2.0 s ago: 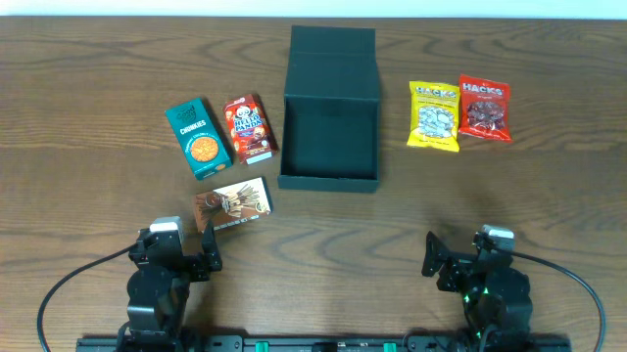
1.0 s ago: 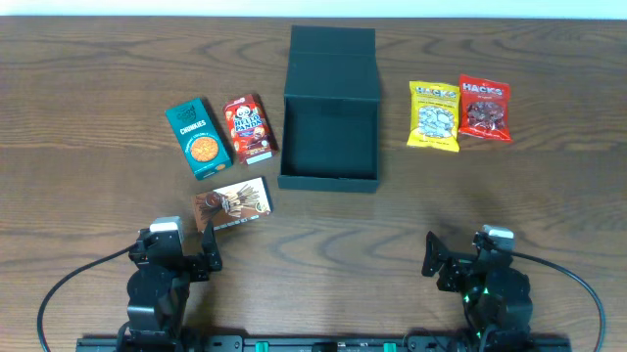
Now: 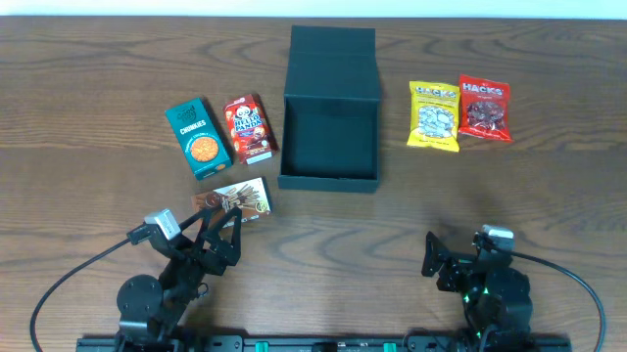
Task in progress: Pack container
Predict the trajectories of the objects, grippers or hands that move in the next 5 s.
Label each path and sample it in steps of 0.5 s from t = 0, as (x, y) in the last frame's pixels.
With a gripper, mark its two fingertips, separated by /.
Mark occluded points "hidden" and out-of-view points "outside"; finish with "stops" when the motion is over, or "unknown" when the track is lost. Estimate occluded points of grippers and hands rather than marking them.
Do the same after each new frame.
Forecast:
teal Chunkies cookie box: (198, 138) (198, 138) (198, 138) (198, 138) (195, 141) (192, 143) (192, 144) (192, 136) (193, 119) (255, 101) (296, 109)
robot's left gripper: (209, 210)/(239, 210) (180, 163)/(225, 149) (172, 120)/(213, 98) (181, 150)/(214, 124) (177, 158)/(208, 130) (180, 164)/(211, 138) (179, 162)/(211, 141) (179, 152)/(210, 133) (182, 135)/(212, 119) (234, 101)/(269, 96) (288, 123)/(324, 125)

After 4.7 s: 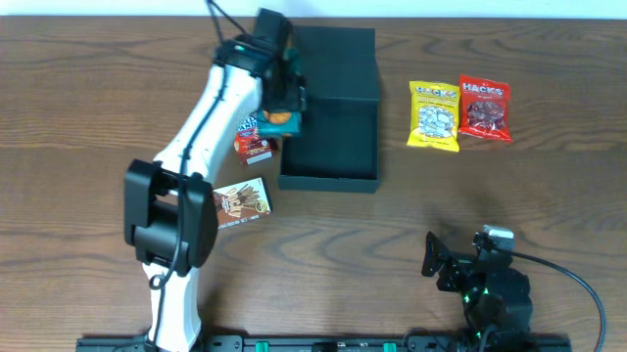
teal Chunkies cookie box: (280, 94) (306, 118) (311, 126) (309, 131) (308, 140) stops
robot's left gripper: (265, 105)/(301, 104) (294, 127)/(331, 129) (295, 134)/(331, 134) (293, 140)/(328, 140) (288, 137)/(329, 140) (310, 128)/(329, 130) (342, 152)/(343, 152) (337, 161)/(338, 161) (329, 159)/(330, 160) (329, 159)/(330, 159) (321, 111)/(322, 111)

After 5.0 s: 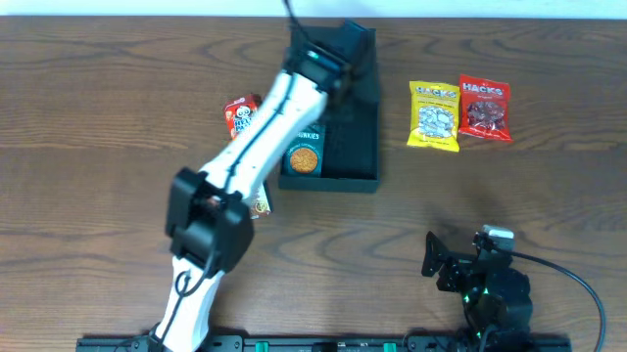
red Hello Panda box: (249, 128) (249, 128) (249, 128) (249, 128) (249, 128) (248, 129) (252, 125) (263, 111) (273, 97) (292, 101) (314, 118)
robot's left gripper: (321, 111)/(322, 111) (228, 93)/(234, 90) (228, 129)/(266, 110) (228, 139)/(265, 123) (230, 143)/(267, 128) (230, 144)/(268, 130) (232, 144)/(266, 132) (233, 141)/(265, 131) (237, 109)/(270, 103) (297, 118)/(332, 120) (294, 127)/(330, 127)

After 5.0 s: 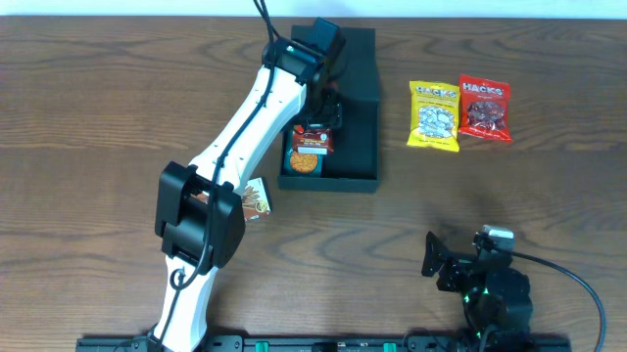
red Hello Panda box: (315, 116) (310, 127) (308, 132) (306, 136) stops
robot's left gripper: (295, 126)/(330, 125) (291, 130)/(326, 130) (287, 137)/(327, 137) (292, 117)/(334, 116) (326, 100)/(350, 100) (335, 116)/(348, 116) (333, 124)/(347, 124) (329, 125)/(342, 125) (336, 126)/(346, 127) (277, 109)/(283, 110) (215, 109)/(222, 110)

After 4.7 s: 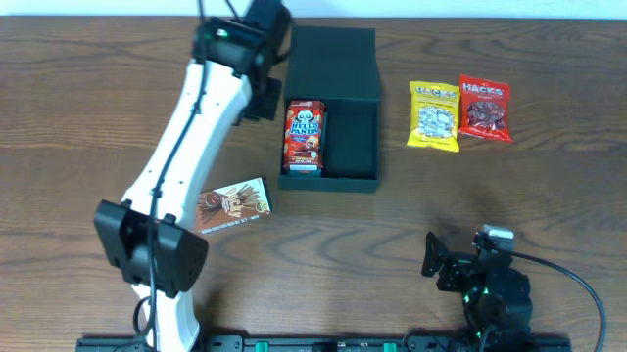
brown Pocky box: (232, 204) (232, 204) (232, 204) (232, 204) (232, 204) (232, 204) (232, 206) (232, 206) (230, 203) (230, 200) (231, 187)
robot's left gripper: (243, 108)/(247, 109) (208, 137)/(239, 155) (217, 173)/(242, 209) (227, 182)/(248, 217) (225, 184)/(245, 218) (230, 188)/(248, 222) (230, 192)/(248, 226) (231, 190)/(249, 224) (226, 186)/(245, 219) (226, 188)/(245, 216) (227, 183)/(249, 206)

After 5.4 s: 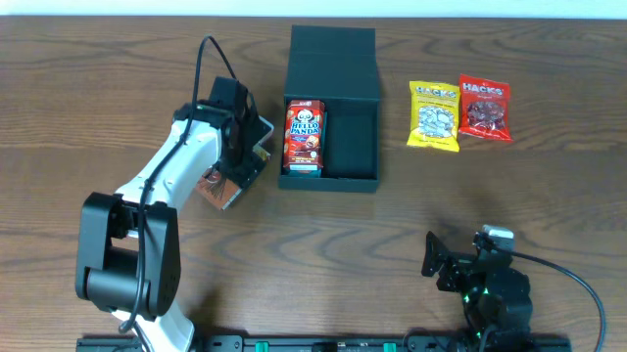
brown Pocky box: (232, 171) (249, 124) (332, 116) (349, 114) (351, 131) (349, 142) stops
robot's left gripper: (226, 157)/(252, 178) (244, 111)/(276, 123) (322, 100)/(355, 112) (331, 108)/(367, 106) (336, 125)/(370, 124) (333, 130)/(377, 133) (346, 99)/(390, 111) (289, 75)/(336, 95) (290, 119)/(316, 136) (290, 122)/(315, 140) (293, 117)/(331, 139)
robot's right gripper: (430, 234)/(476, 240) (430, 234)/(476, 240) (430, 234)/(476, 240) (430, 234)/(476, 240) (430, 234)/(476, 240) (430, 234)/(476, 240) (430, 234)/(476, 240) (430, 234)/(476, 240) (430, 234)/(476, 240) (430, 234)/(476, 240) (429, 207)/(444, 223)

